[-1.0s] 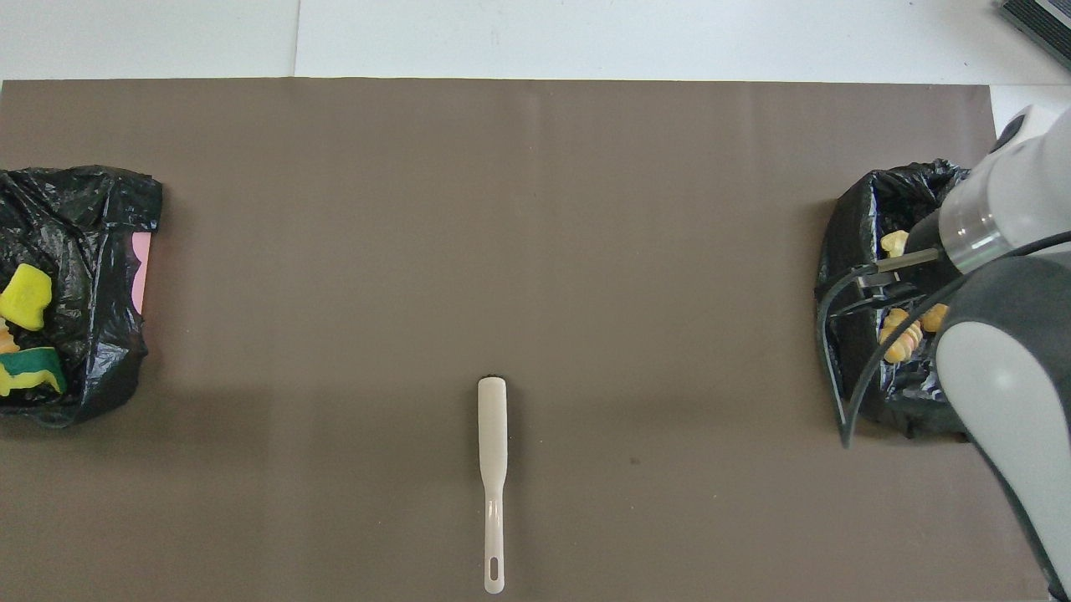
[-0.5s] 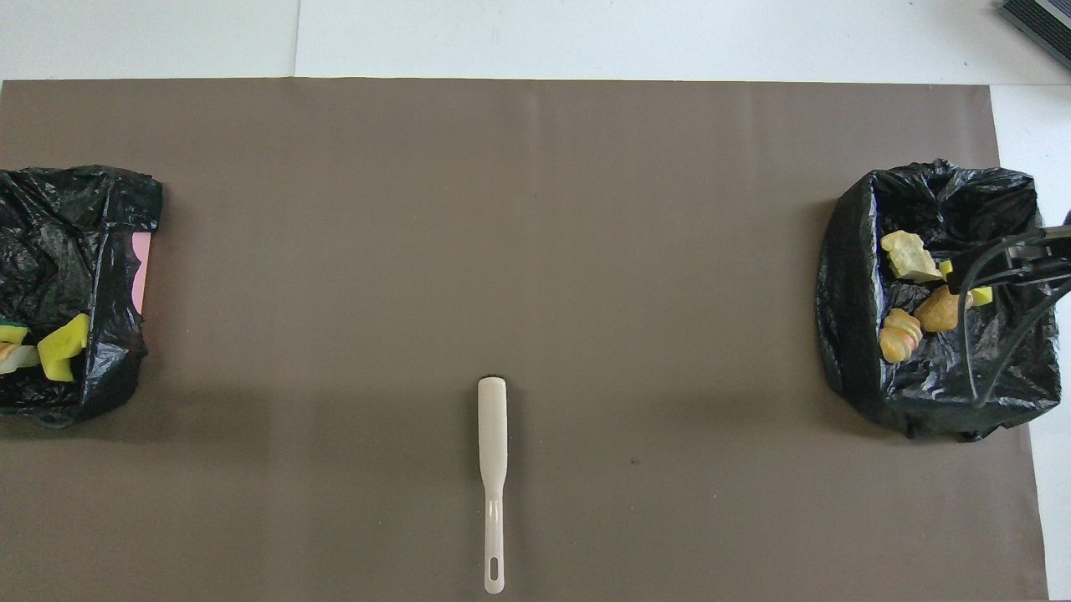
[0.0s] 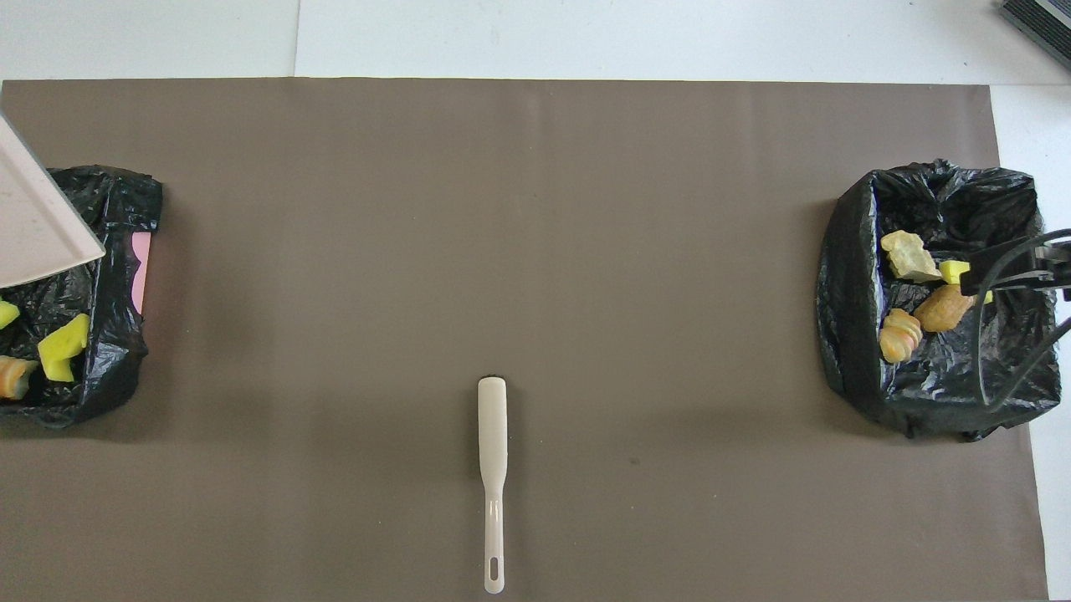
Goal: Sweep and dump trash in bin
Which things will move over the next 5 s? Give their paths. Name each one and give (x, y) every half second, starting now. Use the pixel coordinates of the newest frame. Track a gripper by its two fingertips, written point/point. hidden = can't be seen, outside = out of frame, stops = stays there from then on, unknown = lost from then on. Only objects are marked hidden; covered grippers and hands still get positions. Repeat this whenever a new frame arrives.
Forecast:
beige dustpan: (8, 214) (91, 153) (168, 151) (410, 185) (493, 216) (502, 228) (501, 235) (502, 238) stops
robot's left gripper: outside (39, 252)/(2, 246) (250, 251)/(222, 250) (424, 272)/(401, 268) (474, 295)/(454, 291) (482, 308)/(462, 304) (483, 315)/(463, 311) (495, 312)/(459, 307) (462, 289)/(399, 289) (357, 251)/(288, 262) (252, 258)/(179, 267)

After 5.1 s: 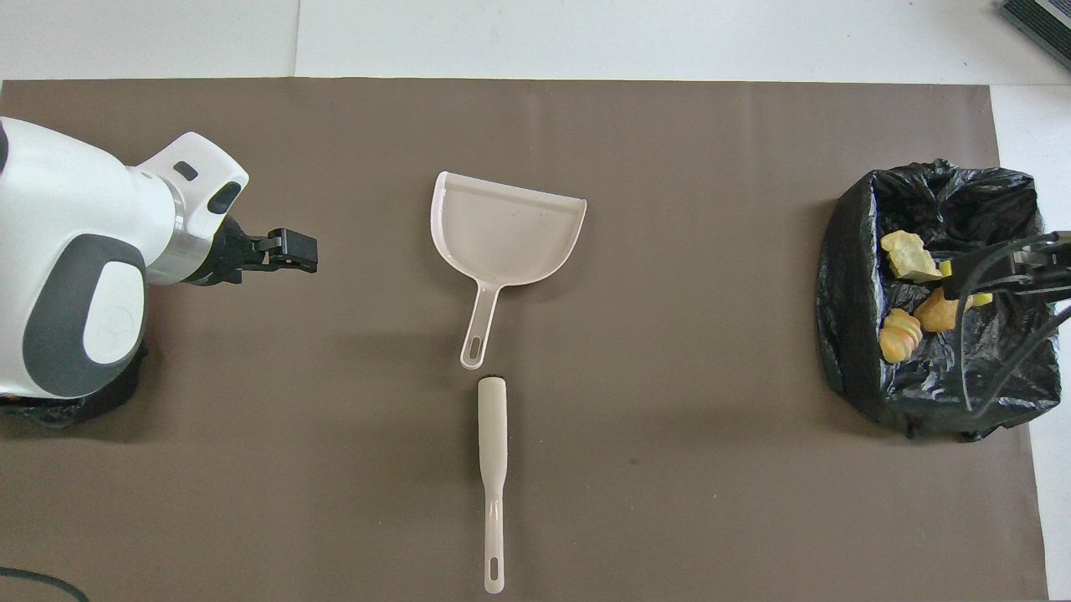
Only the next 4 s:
robot's left gripper: (227, 259)/(153, 267) (168, 241)/(80, 246) (118, 230)/(17, 235) (99, 275)/outside (95, 291)/outside (76, 289)/outside (93, 291)/outside (91, 305)/outside (84, 308)/outside

